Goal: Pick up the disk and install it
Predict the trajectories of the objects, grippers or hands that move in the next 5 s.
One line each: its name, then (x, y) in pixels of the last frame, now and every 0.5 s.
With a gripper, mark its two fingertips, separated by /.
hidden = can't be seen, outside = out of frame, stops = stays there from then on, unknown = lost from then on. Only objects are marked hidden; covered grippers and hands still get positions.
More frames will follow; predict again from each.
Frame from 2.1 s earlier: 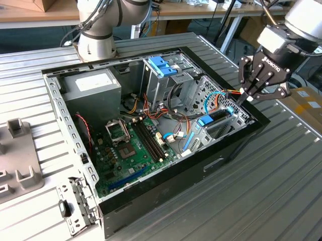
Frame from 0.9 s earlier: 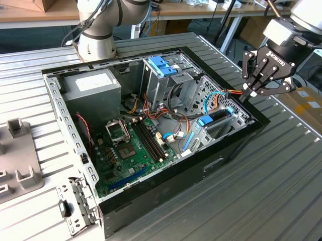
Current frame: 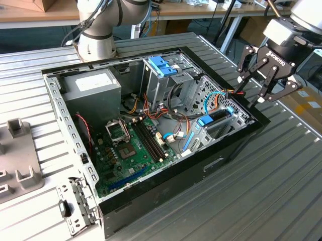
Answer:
gripper: (239, 92)/(251, 104) (238, 90)/(253, 104) (238, 89)/(252, 103) (236, 88)/(250, 102) (235, 88)/(249, 101) (233, 87)/(247, 100) (232, 85)/(246, 98) (234, 85)/(248, 97) (236, 85)/(250, 97) stops

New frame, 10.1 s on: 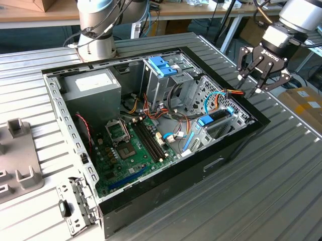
black power connector with colored wires: (242, 96) (242, 96) (242, 96) (242, 97) (241, 97) (240, 98) (239, 98) (238, 99) (234, 100) (231, 101) (230, 102)
gripper: (240, 87)/(251, 95) (240, 88)/(252, 95) (240, 88)/(252, 95) (242, 90)/(250, 94) (245, 91)/(247, 93) (245, 91)/(247, 93) (244, 92)/(246, 93) (241, 93)/(243, 95) (237, 95)/(239, 96) (234, 96)/(237, 98) (233, 96)/(236, 98)

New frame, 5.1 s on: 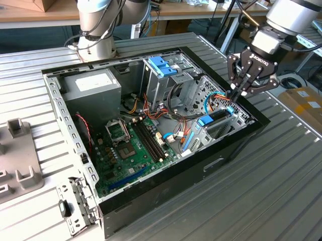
gripper: (233, 96)/(236, 98) (232, 96)/(234, 98) (232, 97)/(234, 98) (232, 97)/(234, 99) (231, 98)/(233, 99) (231, 98)/(233, 100) (229, 98)/(231, 100) (228, 99)/(230, 100) (228, 99)/(230, 100) stops

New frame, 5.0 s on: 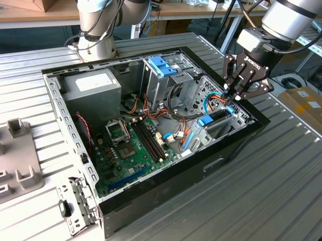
black power connector with colored wires: (225, 104) (225, 104) (224, 103) (224, 103) (225, 104) (225, 106) (224, 107) (222, 109) (221, 110) stops
gripper: (226, 97)/(231, 102) (226, 97)/(231, 102) (228, 99)/(230, 100) (228, 99)/(230, 100) (229, 100)/(230, 101) (229, 102)/(231, 104) (228, 103)/(229, 105) (226, 105)/(228, 107) stops

